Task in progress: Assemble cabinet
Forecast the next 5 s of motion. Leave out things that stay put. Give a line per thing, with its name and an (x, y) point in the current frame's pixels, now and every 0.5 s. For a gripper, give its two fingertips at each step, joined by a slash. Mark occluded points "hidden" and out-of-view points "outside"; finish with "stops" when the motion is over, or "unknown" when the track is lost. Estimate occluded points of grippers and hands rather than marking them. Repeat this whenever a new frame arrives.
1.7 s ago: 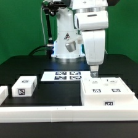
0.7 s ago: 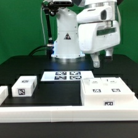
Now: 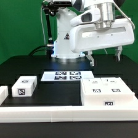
gripper: (96, 65)/(115, 62) (95, 66)/(116, 63) (95, 66)/(116, 64) (91, 71)/(112, 68) (84, 77)/(104, 75) (92, 81)/(112, 79) (90, 83)/(110, 81) (93, 88)/(114, 86) (91, 88)/(112, 87) (96, 88)/(103, 88) (96, 88)/(103, 88)

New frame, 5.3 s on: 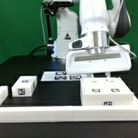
white cabinet body with doors: (106, 92) (105, 85) (105, 81) (107, 81) (105, 80) (107, 80) (107, 80) (107, 80) (106, 80) (107, 80) (107, 81)
gripper: (96, 88)/(103, 87) (97, 67)/(105, 66) (97, 64)/(105, 63) (99, 60)/(107, 59) (97, 57)/(105, 56) (99, 56)/(107, 55) (99, 55)/(107, 55) (99, 55)/(107, 54) (98, 51)/(107, 51) (102, 54)/(110, 54) (101, 55)/(113, 54)

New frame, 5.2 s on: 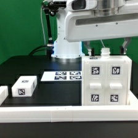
gripper: (95, 56)/(119, 54) (94, 56)/(120, 53) (75, 40)/(99, 37) (68, 44)/(92, 41) (44, 55)/(66, 53) (34, 63)/(55, 60) (13, 74)/(33, 73) (12, 77)/(32, 76) (14, 80)/(34, 79) (15, 83)/(34, 83) (16, 85)/(32, 85)

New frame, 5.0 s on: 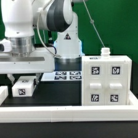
white rectangular cabinet top: (25, 86) (28, 80) (38, 62) (43, 55) (59, 47) (81, 40) (102, 35) (111, 39) (108, 44) (107, 48) (106, 50)
gripper: (16, 85)/(32, 85) (16, 85)/(33, 85) (28, 62)/(46, 61) (30, 61)/(49, 59) (49, 42)/(70, 40) (60, 39)/(81, 39) (87, 32)/(110, 32) (99, 37)/(121, 38) (96, 41)/(118, 41) (94, 46)/(116, 47) (94, 48)/(117, 48)

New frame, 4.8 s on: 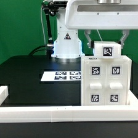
gripper: (94, 48)/(117, 48) (93, 48)/(118, 48) (92, 48)/(118, 49) (93, 49)/(119, 49) (94, 50)/(117, 49) (94, 50)/(117, 49) (94, 50)/(116, 50) (97, 49)/(115, 51) (103, 49)/(110, 52) (107, 49)/(105, 52) (107, 49)/(106, 53)

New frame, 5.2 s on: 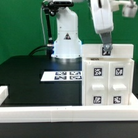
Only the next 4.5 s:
gripper: (110, 43)/(110, 46) (107, 41)/(117, 42) (105, 37)/(130, 36) (101, 37)/(129, 35) (100, 38)/(123, 35) (106, 39)/(117, 37) (109, 40)/(111, 38) (105, 48)/(108, 45) (104, 50)/(108, 47) (100, 49)/(112, 47)

